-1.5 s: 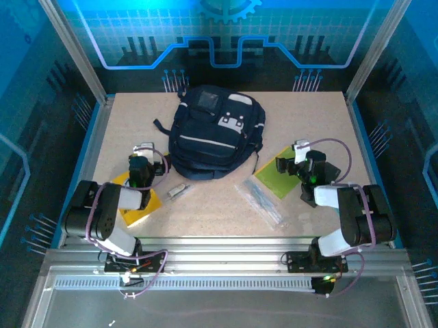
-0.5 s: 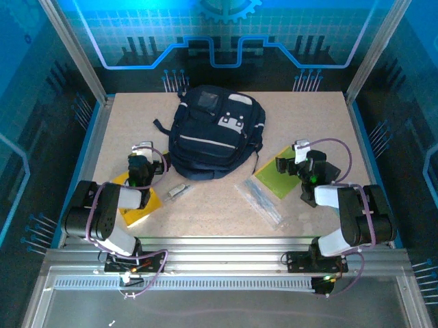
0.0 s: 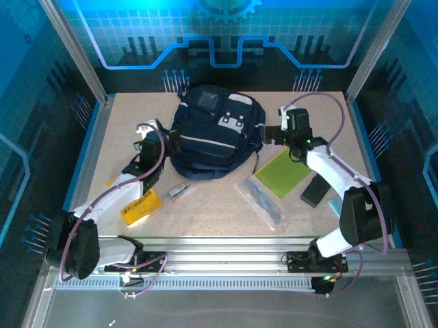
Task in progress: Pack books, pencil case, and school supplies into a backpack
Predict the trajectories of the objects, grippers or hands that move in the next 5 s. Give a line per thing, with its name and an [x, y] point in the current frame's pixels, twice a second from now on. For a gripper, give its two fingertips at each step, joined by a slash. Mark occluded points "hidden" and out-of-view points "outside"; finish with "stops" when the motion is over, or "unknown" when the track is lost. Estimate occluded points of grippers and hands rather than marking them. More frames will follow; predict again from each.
navy backpack: [216, 132] [216, 132] [216, 132] [219, 130] [228, 127] [229, 124] [225, 122] [221, 121] stops
left gripper: [178, 137]/[178, 147] [184, 149]/[182, 158] [190, 160]/[186, 170] [194, 160]/[190, 169] [196, 144]/[193, 149] [203, 141]/[201, 146] [214, 148]/[212, 154] [225, 155]/[223, 161] [226, 151]/[225, 156] [226, 145]/[225, 149] [223, 142]/[223, 145]
right gripper: [264, 133]/[266, 139] [257, 132]/[261, 139] [250, 130]/[257, 139] [248, 130]/[255, 139] [251, 133]/[255, 139] [249, 132]/[252, 138] [243, 129]/[246, 135] [237, 125]/[241, 132] [236, 123]/[240, 130] stops

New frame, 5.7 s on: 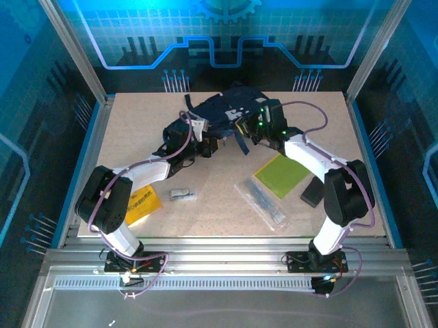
navy backpack: [220, 120] [225, 122] [231, 127] [238, 133] [237, 133] [235, 133] [234, 133] [228, 129] [225, 131] stops
left gripper: [217, 143]/[217, 146] [206, 150]/[205, 153] [216, 158]/[215, 161] [253, 163]/[252, 165] [249, 164]/[249, 166] [237, 166]/[236, 169] [212, 162]/[211, 165] [212, 162]/[212, 165] [230, 164]/[230, 167] [249, 162]/[248, 165] [227, 162]/[227, 164]
right gripper: [237, 122]/[241, 129] [246, 124]/[250, 130] [256, 128]/[264, 139] [264, 140]/[281, 161] [255, 151]/[268, 166] [246, 156]/[253, 165] [246, 153]/[251, 159] [247, 142]/[251, 147] [247, 146]/[256, 156] [248, 151]/[262, 168] [248, 155]/[256, 165]

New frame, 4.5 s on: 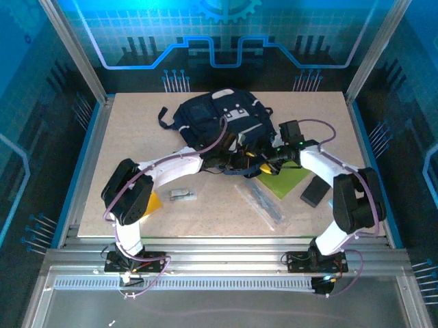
left gripper: [249, 162]/[248, 165] [227, 162]/[227, 164] [209, 159]/[208, 162] [205, 149]/[204, 153] [200, 139]/[199, 144] [225, 143]/[223, 149] [282, 165]/[278, 170] [281, 164]/[279, 169] [273, 167]/[271, 170] stops
right gripper: [248, 151]/[262, 168] [248, 155]/[256, 165] [249, 157]/[254, 163] [255, 151]/[264, 160] [261, 145]/[274, 157] [272, 150]/[288, 163] [290, 167]/[303, 180] [293, 168]/[307, 180] [289, 167]/[304, 179] [285, 164]/[297, 175] [282, 162]/[291, 169]

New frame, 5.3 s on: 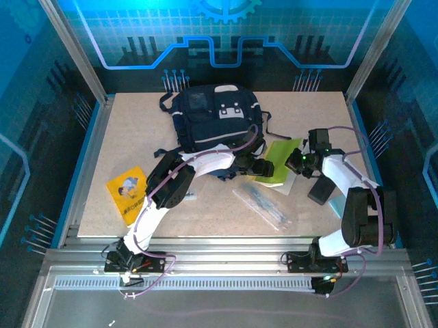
green notebook: [278, 164] [273, 136] [257, 128] [252, 137] [242, 129] [242, 133] [239, 131] [250, 125] [268, 122] [274, 130] [275, 132]
left gripper: [273, 168]/[271, 172] [247, 132]/[236, 145] [247, 122]/[236, 140] [241, 131]/[239, 135] [230, 126]/[229, 129] [232, 131]/[231, 134] [229, 130]/[228, 134] [229, 127]/[226, 136] [232, 131]/[225, 142] [238, 145]/[230, 151] [237, 148]/[228, 153]
right gripper: [286, 163]/[289, 167] [285, 137]/[287, 141] [270, 129]/[272, 133] [261, 129]/[274, 140] [248, 154]/[266, 172] [239, 146]/[249, 161] [243, 143]/[247, 151] [257, 141]/[259, 144] [275, 138]/[277, 141] [283, 143]/[285, 146] [284, 144]/[286, 148]

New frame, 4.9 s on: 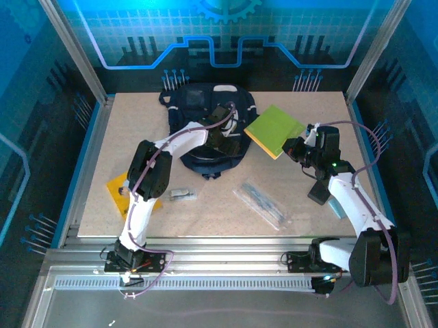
green notebook: [275, 132] [274, 133] [274, 134] [275, 133] [269, 142] [262, 152] [244, 149] hidden [215, 133] [216, 134] [218, 136]
left gripper: [237, 148]/[229, 153] [234, 148]/[226, 152] [229, 149]/[225, 152] [227, 144]/[225, 146] [227, 133]/[225, 135] [226, 122]/[224, 124] [228, 119]/[225, 121] stops
right gripper: [284, 144]/[286, 148] [283, 145]/[285, 148] [283, 145]/[285, 149] [285, 146]/[287, 149] [279, 154]/[281, 157] [273, 162]/[275, 166] [250, 158]/[252, 162] [227, 149]/[229, 153] [217, 143]/[219, 148] [217, 141]/[221, 148] [224, 141]/[228, 150]

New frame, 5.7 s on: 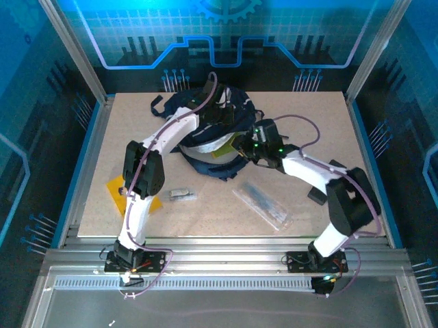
yellow book: [134, 195] [134, 195] [134, 195] [136, 193] [141, 188] [151, 183] [149, 183] [149, 184] [147, 184] stops
small stationery packet: [182, 195] [182, 195] [182, 195] [184, 194] [188, 193] [195, 190] stops
left gripper: [231, 119]/[229, 121] [215, 129]/[212, 135] [160, 151]/[158, 163] [134, 170]/[129, 188] [146, 175]/[137, 195] [153, 169]/[142, 193] stops
right gripper: [233, 141]/[239, 152] [229, 149]/[234, 156] [196, 165]/[200, 171] [160, 184]/[164, 190] [151, 185]/[155, 191] [159, 178]/[163, 184] [157, 179]/[161, 186] [155, 179]/[159, 186] [155, 178]/[159, 184] stops

